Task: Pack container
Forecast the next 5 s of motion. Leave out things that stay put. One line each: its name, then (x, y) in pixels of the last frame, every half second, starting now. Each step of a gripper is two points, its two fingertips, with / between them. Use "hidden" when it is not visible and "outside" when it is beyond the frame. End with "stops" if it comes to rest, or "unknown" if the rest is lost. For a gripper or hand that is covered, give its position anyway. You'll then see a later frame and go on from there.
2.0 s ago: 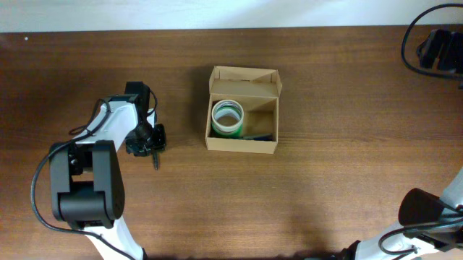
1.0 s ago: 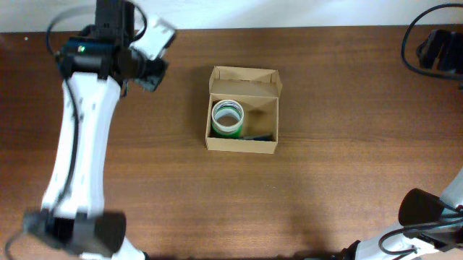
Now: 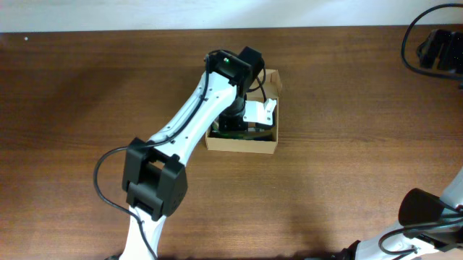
dark pen: (244, 130) (243, 134) (243, 139) (245, 140) (245, 140) (245, 140) (245, 140) (245, 140) (246, 140) (244, 141) (242, 142)
robot's left gripper: (237, 132)/(237, 132) (239, 135)/(239, 135) (243, 126)/(243, 143) (171, 50)/(190, 72) (98, 65)/(98, 65) (165, 80)/(165, 80) (200, 90)/(200, 90) (211, 80)/(211, 80) (215, 68)/(215, 68) (217, 64)/(217, 64) (219, 69)/(219, 69)
robot's right gripper: (419, 50)/outside (419, 50)/outside (419, 50)/outside (419, 44)/outside (394, 57)/(394, 57) (333, 91)/(333, 91) (290, 105)/(290, 105) (276, 95)/(276, 95) (272, 88)/(272, 88) (271, 82)/(271, 82) (268, 81)/(268, 81)

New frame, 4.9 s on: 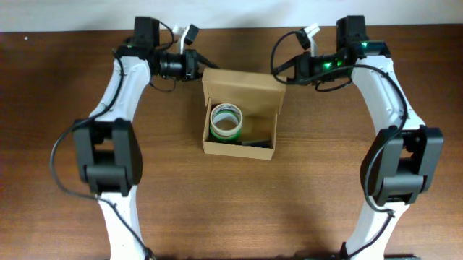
cardboard box with hinged lid: (242, 113) (240, 127) stops
robot's left gripper: (219, 68)/(219, 68) (209, 99)/(209, 99) (211, 121)/(211, 121) (214, 132)/(214, 132) (211, 137)/(211, 137) (165, 73)/(165, 73) (86, 119)/(90, 119) (81, 172)/(130, 171) (85, 176)/(133, 176) stops
robot's right gripper: (272, 75)/(272, 75) (259, 102)/(259, 102) (269, 124)/(269, 124) (272, 132)/(272, 132) (272, 144)/(273, 144) (309, 70)/(309, 70) (388, 101)/(388, 101) (352, 167)/(398, 164) (344, 160)/(390, 156) (335, 155)/(379, 151) (362, 148)/(411, 152)

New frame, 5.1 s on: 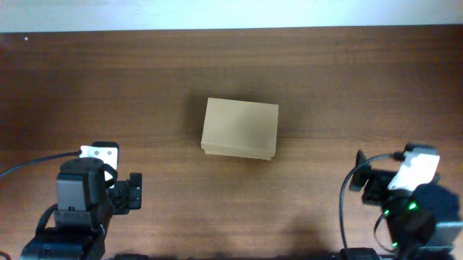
robot's left gripper: (85, 176)/(133, 176) (85, 176)/(133, 176) (85, 176)/(133, 176) (85, 176)/(133, 176) (84, 176)/(132, 176) (71, 146)/(122, 140) (92, 162)/(135, 154) (98, 166)/(139, 158) stops
robot's right gripper: (360, 153)/(406, 158) (340, 172)/(379, 177) (334, 179)/(370, 183) stops

